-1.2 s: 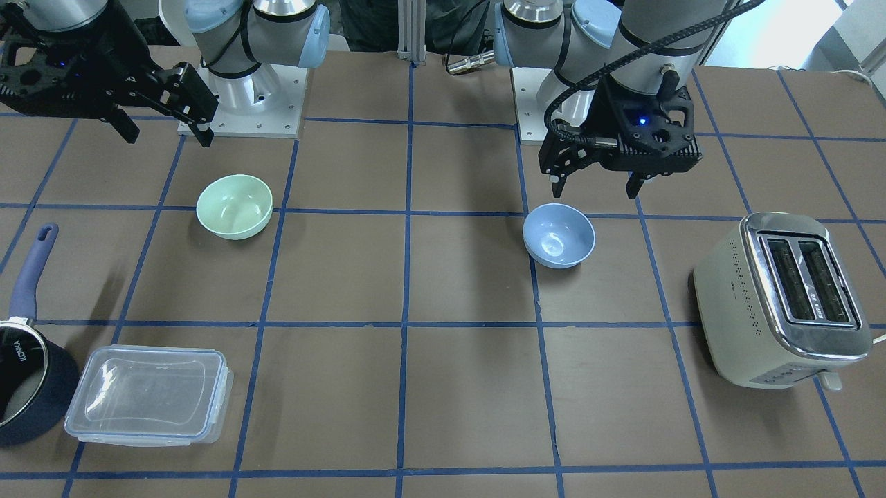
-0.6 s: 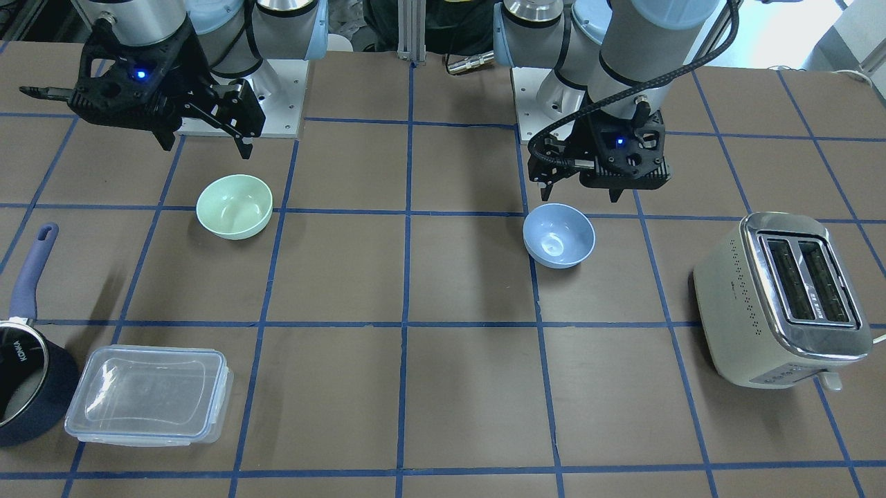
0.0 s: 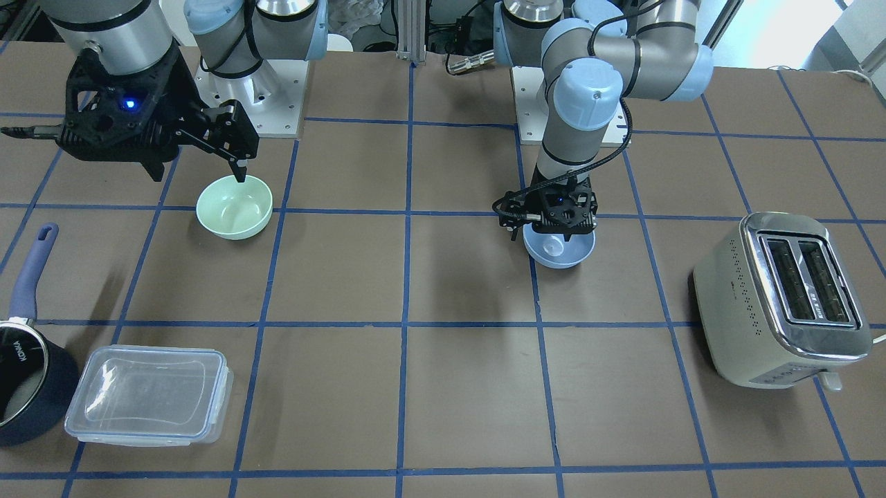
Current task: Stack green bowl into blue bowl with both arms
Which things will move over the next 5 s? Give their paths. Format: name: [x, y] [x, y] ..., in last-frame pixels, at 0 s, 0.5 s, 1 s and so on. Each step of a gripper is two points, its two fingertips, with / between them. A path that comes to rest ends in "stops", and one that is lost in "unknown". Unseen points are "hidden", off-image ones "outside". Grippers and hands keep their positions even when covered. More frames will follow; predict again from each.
green bowl: [234, 208] [234, 208] [234, 208] [234, 208] [234, 208] [232, 209] [229, 212] [263, 236] [300, 261] [338, 261] [375, 261]
blue bowl: [559, 237] [559, 237] [559, 237] [516, 244] [462, 255] [436, 261] [415, 267] stops
robot's left gripper: [565, 237]/[516, 237] [547, 234]/[505, 234] [535, 243]/[518, 243] [501, 256]/[498, 256] [423, 262]/[421, 262] [393, 268]/[390, 268] [396, 274]/[364, 275] [469, 271]/[409, 267] [588, 226]/[521, 218] [637, 170]/[568, 165] [645, 162]/[575, 158]
robot's right gripper: [241, 176]/[166, 175] [237, 179]/[162, 184] [205, 180]/[132, 188] [195, 202]/[134, 208] [217, 212]/[167, 215] [215, 210]/[186, 212] [198, 213]/[196, 213] [192, 228]/[190, 228] [264, 254]/[262, 254] [350, 242]/[348, 242] [371, 243]/[369, 242]

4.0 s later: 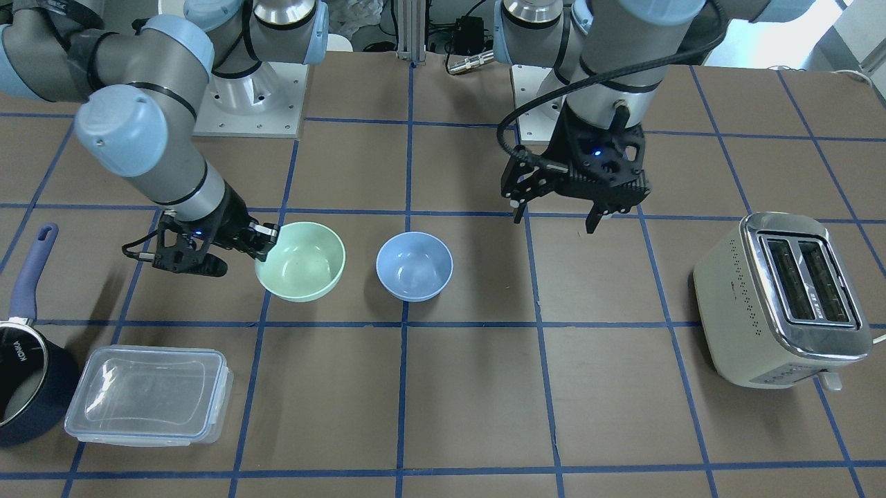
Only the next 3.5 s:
green bowl: [300, 261] [338, 261] [375, 261] [413, 261] stops
robot's left gripper: [588, 226]/[521, 218] [637, 170]/[568, 165] [645, 162]/[575, 158] [649, 155]/[578, 152] [653, 157]/[583, 154] stops
robot's right gripper: [264, 254]/[262, 254] [350, 242]/[348, 242] [371, 243]/[369, 242] [377, 248]/[371, 248] [374, 254]/[326, 248] [336, 209]/[269, 209] [250, 162]/[175, 164] [247, 156]/[173, 160]

